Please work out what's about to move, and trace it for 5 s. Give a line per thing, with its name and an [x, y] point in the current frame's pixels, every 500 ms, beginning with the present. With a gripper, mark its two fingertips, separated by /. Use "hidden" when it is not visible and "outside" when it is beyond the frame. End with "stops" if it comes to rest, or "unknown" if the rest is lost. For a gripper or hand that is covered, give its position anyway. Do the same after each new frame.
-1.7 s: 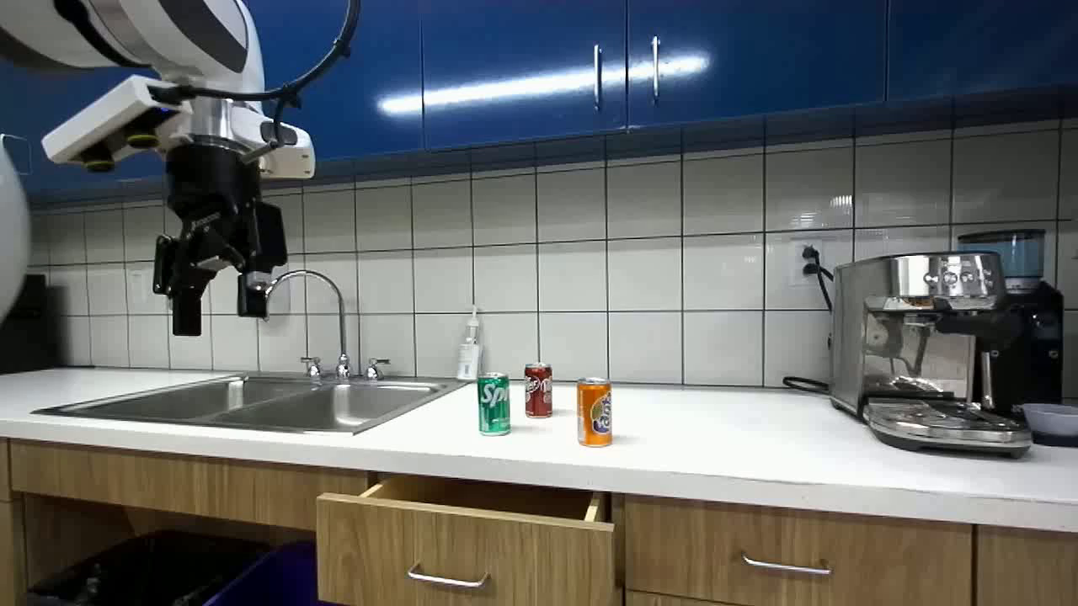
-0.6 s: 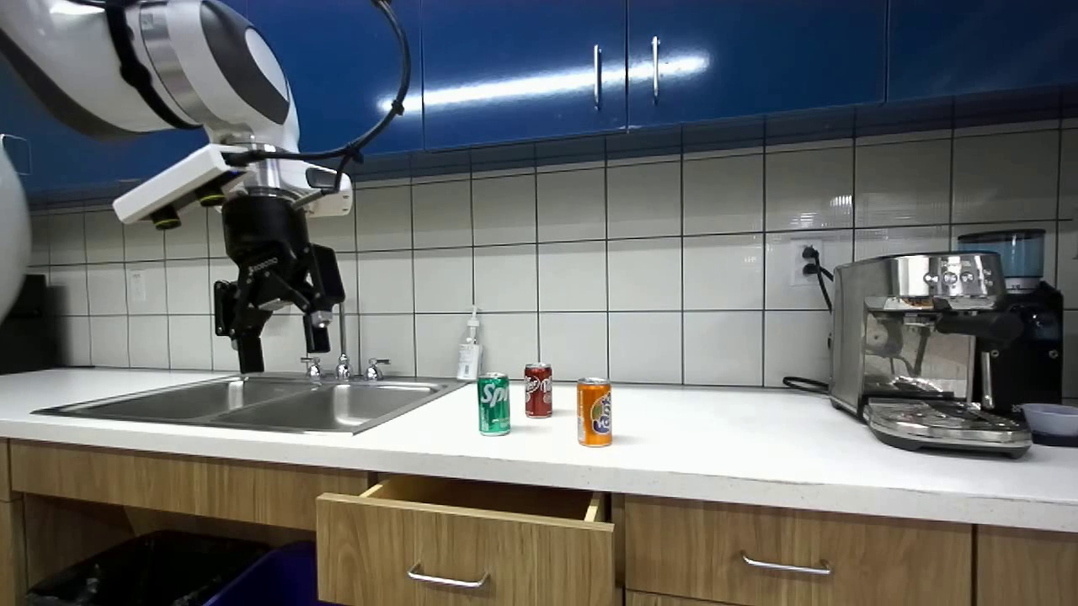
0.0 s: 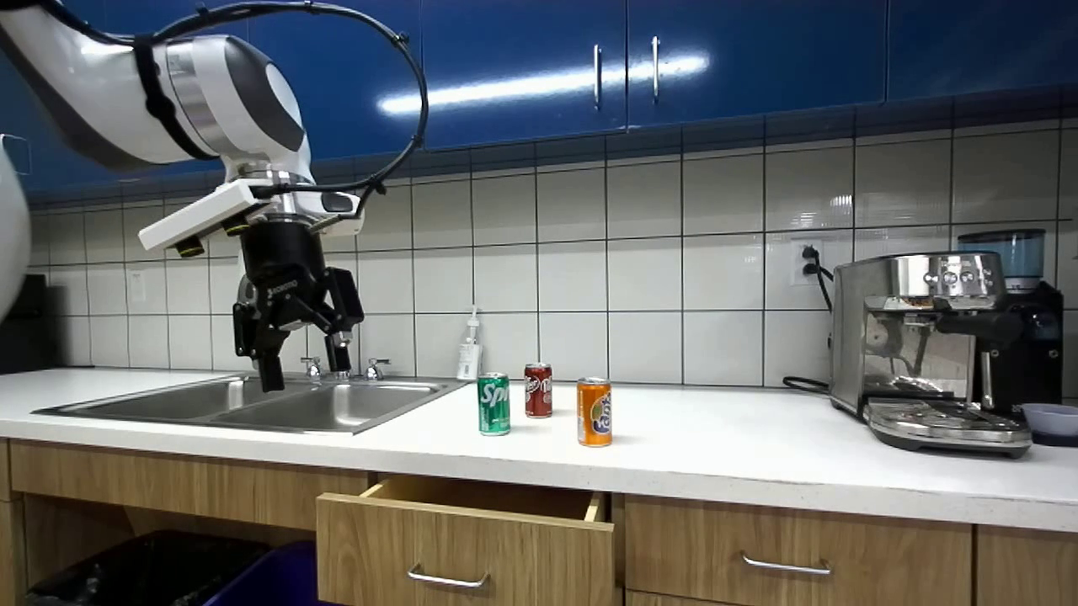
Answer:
gripper: [343, 371]/[277, 390] [343, 371]/[277, 390] [359, 384]/[293, 400] [393, 413]/[326, 429] [417, 438]/[350, 452] [447, 445]/[383, 457] [458, 454]/[396, 464] [458, 455]/[396, 465] [460, 468]/[399, 477] [467, 484]/[408, 491] [469, 486]/[412, 492]

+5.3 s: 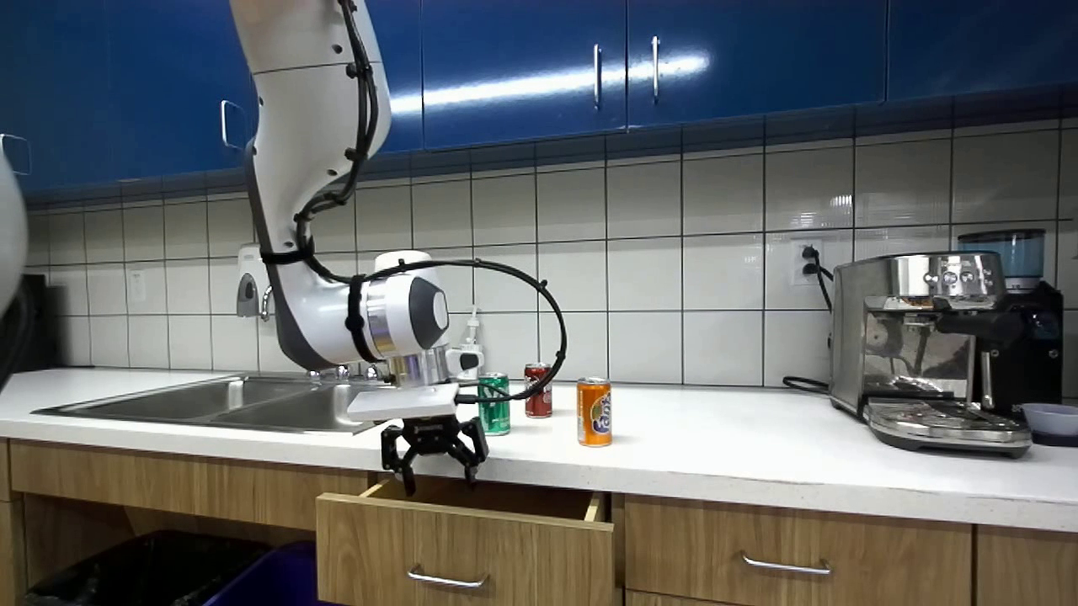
wooden drawer with metal handle: [470, 544] [470, 544] [470, 544] [467, 545] [466, 546] [462, 548] [456, 550] [446, 554] [436, 558] stops
gripper: [469, 489]/[412, 495] [468, 502]/[411, 505] [467, 507]/[411, 507] [462, 513]/[406, 511] [458, 518]/[401, 516] [454, 522]/[396, 520] [445, 532]/[384, 529] [429, 546]/[365, 543] [406, 560]/[338, 557] [394, 567]/[325, 564] [392, 551]/[324, 548]

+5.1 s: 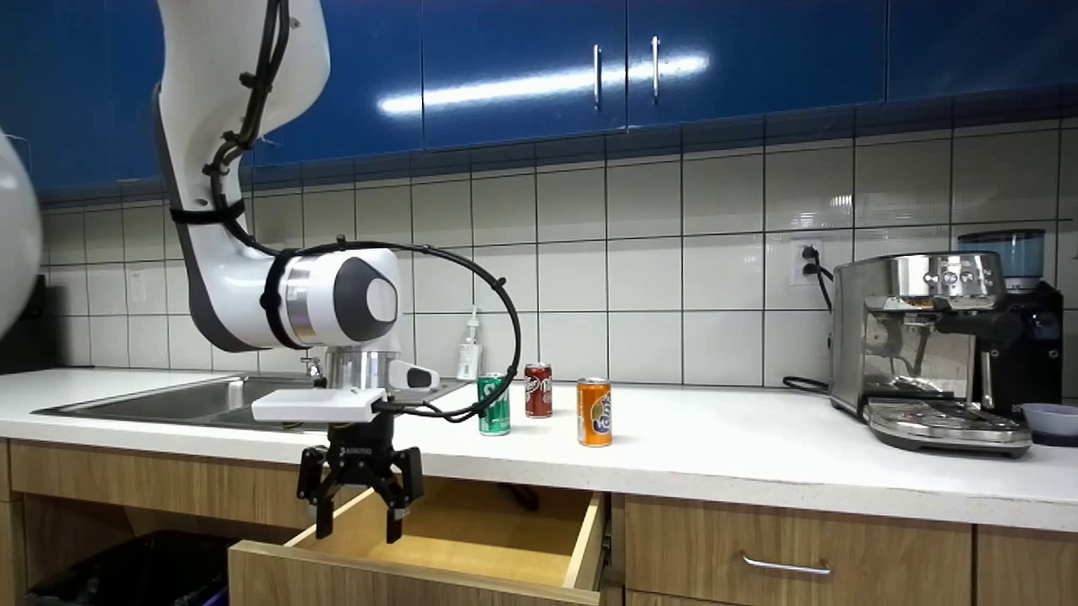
gripper: [392, 540]/[325, 538] [404, 495]/[341, 495] [424, 460]/[364, 460] [446, 434]/[389, 433] [465, 413]/[411, 413] [478, 397]/[427, 397] [487, 401]/[436, 401] [487, 401]/[436, 401] [488, 402]/[438, 402] [499, 399]/[450, 399] [508, 395]/[462, 394]

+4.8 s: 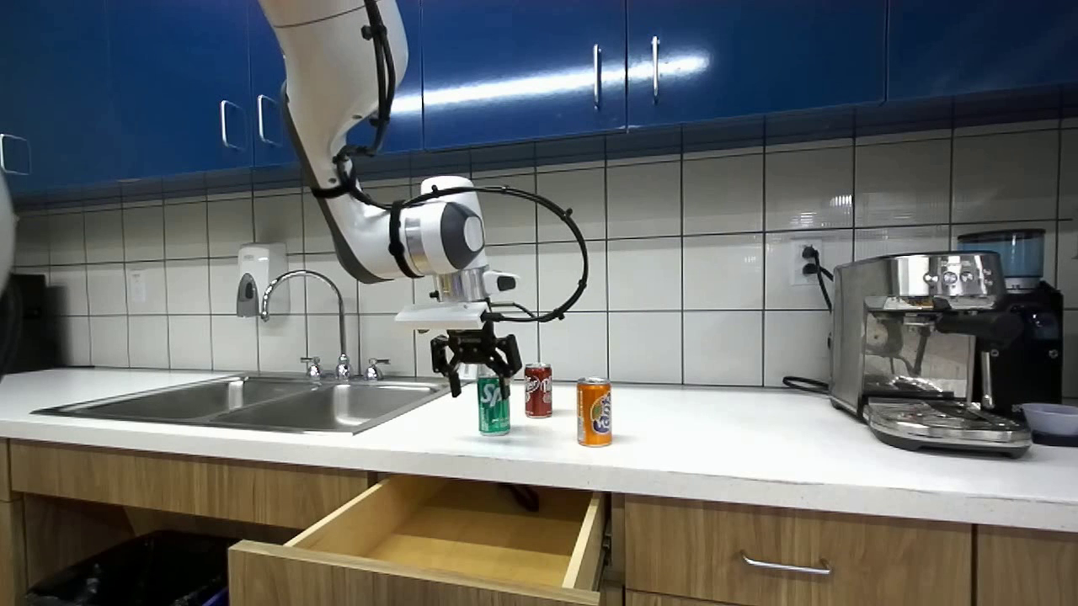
green Sprite can: [494, 404] [494, 404] [494, 404] [494, 404] [494, 404] [494, 404] [494, 404] [491, 399] [483, 396] [470, 399] [453, 406]
gripper: [505, 397]/[458, 397] [510, 391]/[465, 390] [513, 388]/[469, 387] [514, 388]/[471, 387] [515, 393]/[472, 391] [510, 398]/[481, 397] [510, 398]/[481, 396] [509, 393]/[480, 392] [502, 389]/[471, 389] [489, 390]/[458, 391] [473, 394]/[439, 396]

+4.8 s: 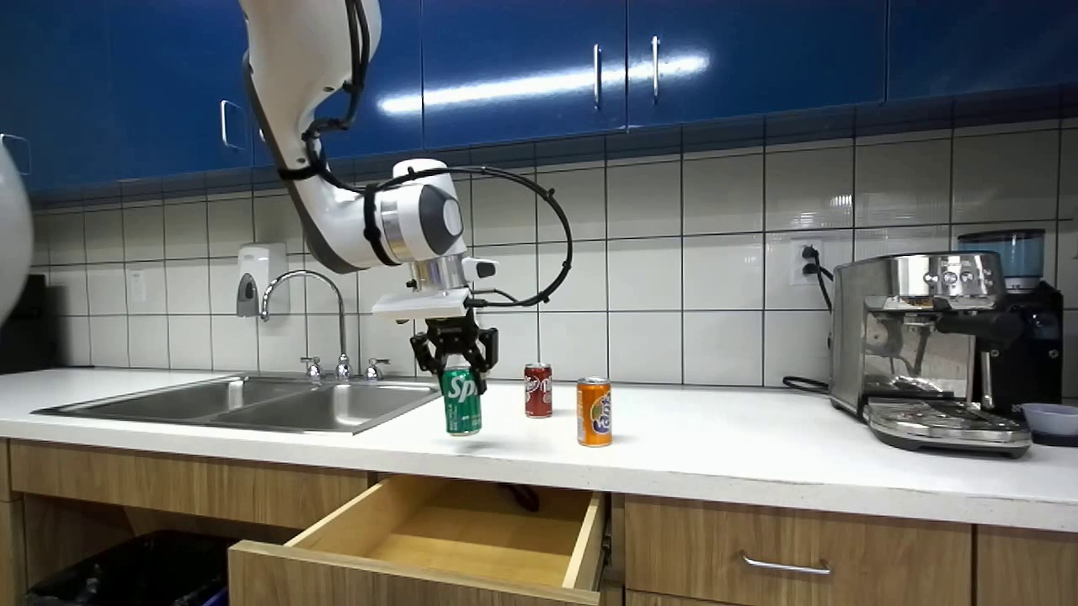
green Sprite can: [461, 401] [441, 414] [421, 427] [405, 442] [397, 459] [391, 480] [389, 496] [390, 506] [390, 516] [391, 525] [390, 530]
gripper: [481, 392]/[448, 394] [459, 397]/[424, 399] [439, 412]/[403, 414] [428, 430]/[391, 431] [421, 447]/[383, 448] [414, 468]/[376, 468] [413, 485]/[374, 486] [412, 497]/[374, 497] [410, 511]/[372, 511] [414, 515]/[377, 515] [413, 523]/[375, 524]

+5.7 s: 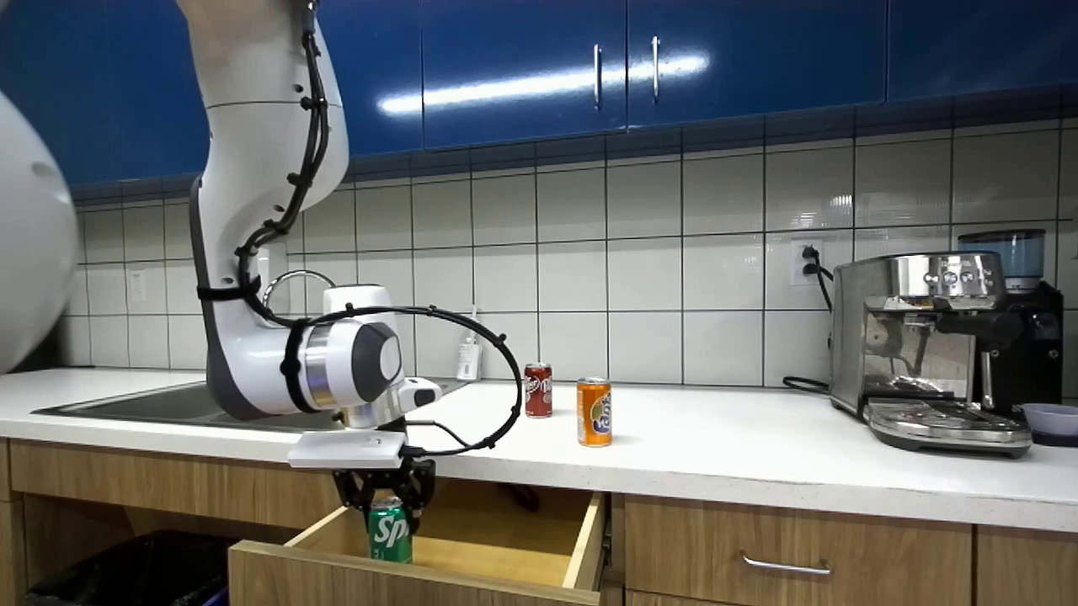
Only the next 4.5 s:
gripper: [412, 528]/[373, 529] [414, 528]/[376, 529] [421, 525]/[371, 527] [427, 521]/[369, 523] [428, 507]/[372, 509] [427, 486]/[370, 488] [427, 461]/[370, 461] [446, 424]/[392, 424] [475, 393]/[422, 394] [505, 372]/[454, 373]

